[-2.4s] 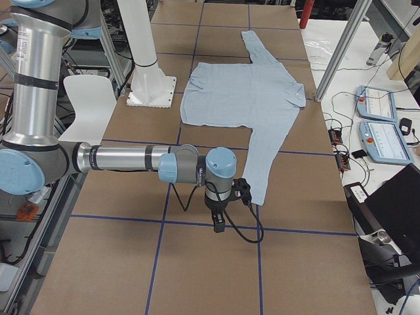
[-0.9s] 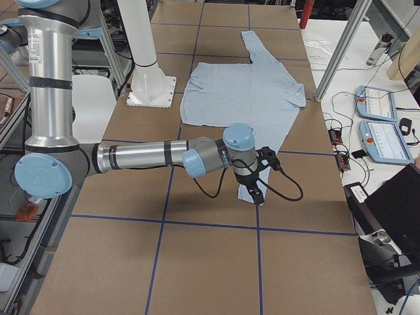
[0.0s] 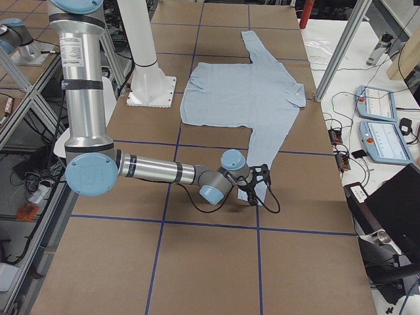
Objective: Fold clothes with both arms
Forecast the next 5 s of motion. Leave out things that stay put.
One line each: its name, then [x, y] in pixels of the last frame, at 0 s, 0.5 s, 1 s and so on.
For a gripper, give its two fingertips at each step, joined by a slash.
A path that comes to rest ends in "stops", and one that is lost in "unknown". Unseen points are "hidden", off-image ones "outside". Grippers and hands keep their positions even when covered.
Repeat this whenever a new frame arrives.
light blue shirt: [249, 100] [249, 100] [249, 100] [249, 98] [249, 97] [249, 95] [249, 93] stops
robot's right gripper: [253, 187]/[256, 202] [253, 194]/[254, 204] [255, 197]/[255, 197] [266, 175]/[266, 175] [282, 125]/[282, 126] [276, 86]/[276, 86] [260, 75]/[260, 75] [253, 70]/[253, 70] [249, 67]/[249, 67] [248, 64]/[249, 67] [251, 62]/[253, 70]

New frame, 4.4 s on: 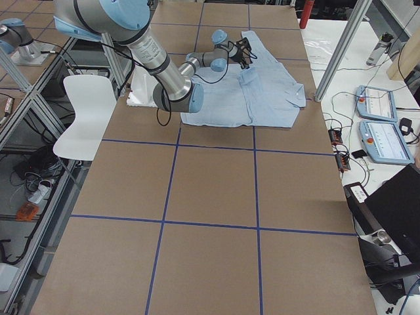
robot's left gripper: outside outside outside/[247, 0] [249, 6]/[246, 10] [244, 19]/[244, 22] [243, 28]/[243, 31] [244, 31]/[244, 34] stops
robot's right gripper: [248, 66]/[248, 67] [249, 61]/[251, 68] [266, 76]/[268, 87] [273, 104]/[277, 117] [270, 119]/[275, 134] [269, 122]/[274, 137] [270, 122]/[275, 137] [270, 123]/[275, 138] stops

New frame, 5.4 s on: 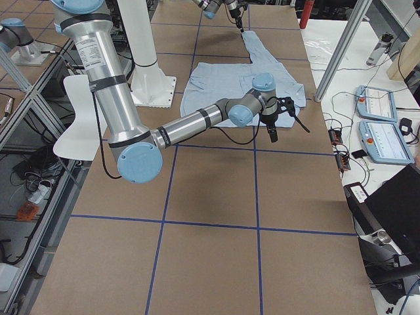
robot's left gripper: [242, 33]/[242, 33] [247, 30]/[247, 30] [256, 33]/[256, 33] [258, 58]/[258, 58] [254, 80]/[254, 80] [247, 93]/[247, 93] [244, 98]/[244, 98] [240, 92]/[238, 96] [233, 72]/[230, 76] [223, 57]/[220, 62] [213, 56]/[210, 62]
robot's right gripper: [269, 126]/[273, 141] [269, 126]/[273, 141] [269, 126]/[273, 141] [269, 126]/[273, 141] [268, 127]/[273, 142] [268, 127]/[273, 143] [268, 128]/[272, 143] [264, 119]/[267, 134] [238, 103]/[239, 117] [212, 103]/[211, 117] [209, 106]/[207, 119]

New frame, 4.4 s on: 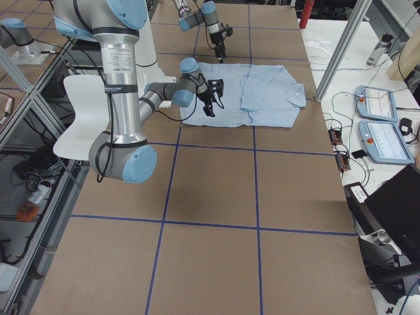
robot's left gripper: [224, 59]/[222, 63] [215, 55]/[212, 61] [205, 59]/[203, 65] [202, 62]/[201, 67] stops
robot's right gripper: [215, 103]/[214, 116] [209, 106]/[207, 119] [208, 106]/[207, 119] [208, 106]/[206, 120] [208, 107]/[206, 120] [207, 107]/[206, 120] [207, 107]/[205, 120] [203, 112]/[202, 124] [196, 116]/[194, 126] [192, 119]/[190, 126] [188, 119]/[187, 126]

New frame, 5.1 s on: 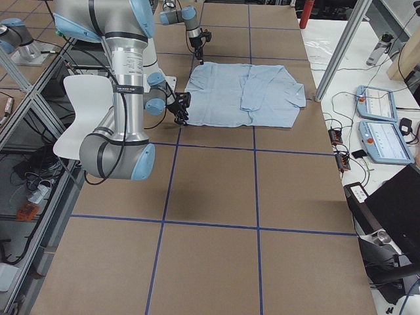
light blue shirt: [246, 94] [246, 94] [238, 91] [227, 87] [230, 89] [234, 91] [237, 93] stops
robot's left gripper: [203, 65]/[202, 65] [202, 65]/[202, 65] [195, 53]/[195, 53] [182, 28]/[182, 28] [204, 30]/[204, 30] [228, 29]/[228, 29] [247, 45]/[247, 45] [255, 59]/[255, 59] [253, 62]/[253, 62] [251, 61]/[251, 65] [240, 51]/[238, 59]
robot's right gripper: [187, 119]/[186, 125] [186, 118]/[186, 119] [182, 104]/[182, 104] [173, 82]/[173, 82] [192, 78]/[192, 79] [220, 77]/[220, 77] [247, 94]/[247, 94] [253, 113]/[253, 113] [249, 118]/[249, 118] [249, 115]/[248, 119] [250, 109]/[250, 119]

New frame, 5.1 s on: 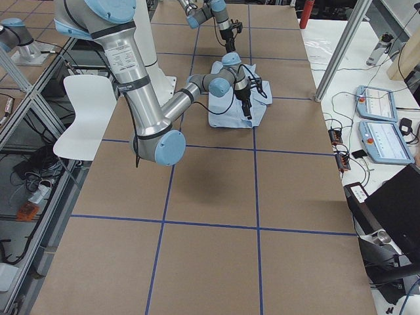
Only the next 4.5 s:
light blue shirt: [238, 94] [238, 94] [238, 94] [238, 93] [239, 86] [240, 80] [247, 77] [254, 75] stops
robot's left gripper: [234, 52]/[232, 59] [216, 61]/[215, 67] [215, 64]/[214, 71] [215, 68]/[215, 70] [218, 64]/[218, 64] [240, 50]/[240, 50] [271, 49]/[271, 50] [284, 51]/[283, 52] [279, 45]/[276, 53] [277, 44]/[275, 52]
robot's right gripper: [250, 108]/[250, 119] [250, 107]/[250, 118] [249, 107]/[250, 118] [249, 107]/[250, 119] [249, 107]/[250, 119] [249, 107]/[249, 118] [249, 105]/[249, 116] [248, 100]/[248, 111] [250, 87]/[246, 98] [255, 87]/[249, 97]

